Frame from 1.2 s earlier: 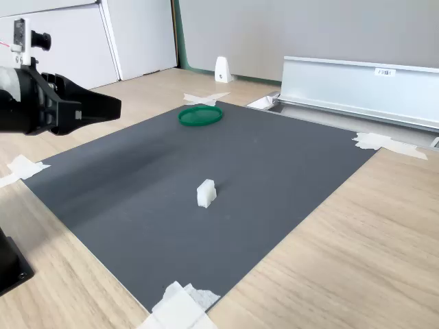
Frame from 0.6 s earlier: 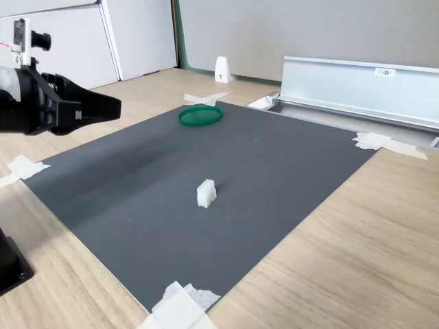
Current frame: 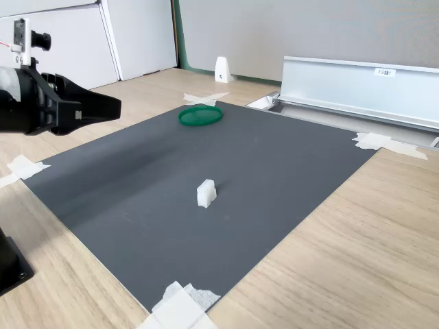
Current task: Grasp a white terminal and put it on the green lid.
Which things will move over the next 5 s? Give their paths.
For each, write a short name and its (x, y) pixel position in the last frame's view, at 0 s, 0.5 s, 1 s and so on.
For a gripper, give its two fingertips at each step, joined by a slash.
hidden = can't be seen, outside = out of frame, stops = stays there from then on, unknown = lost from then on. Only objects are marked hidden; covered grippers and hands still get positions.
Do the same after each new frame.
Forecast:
gripper: (113, 111)/(113, 111) (113, 111)/(113, 111) (113, 111)/(113, 111) (110, 103)/(110, 103) (107, 90)/(107, 90) (117, 121)/(119, 121) (114, 116)/(159, 119) (128, 137)/(180, 147) (157, 163)/(206, 173) (162, 171)/(210, 183) (177, 168)/(225, 180)

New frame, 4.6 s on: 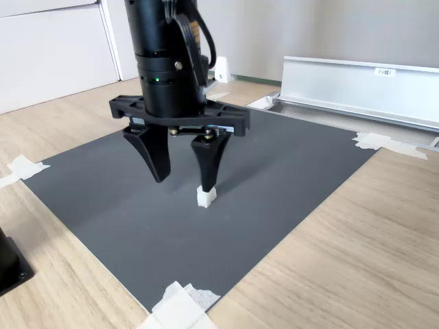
white terminal block: (206, 193) (206, 193) (206, 193) (192, 158) (183, 128) (194, 116) (202, 107) (200, 110) stops
gripper: (162, 173)/(210, 185) (177, 169)/(225, 182) (186, 189)/(232, 204) (204, 195)/(212, 198) (178, 123)/(184, 124) (199, 95)/(204, 95) (199, 107)/(206, 108) (184, 109)/(219, 112) (191, 59)/(205, 61) outside outside

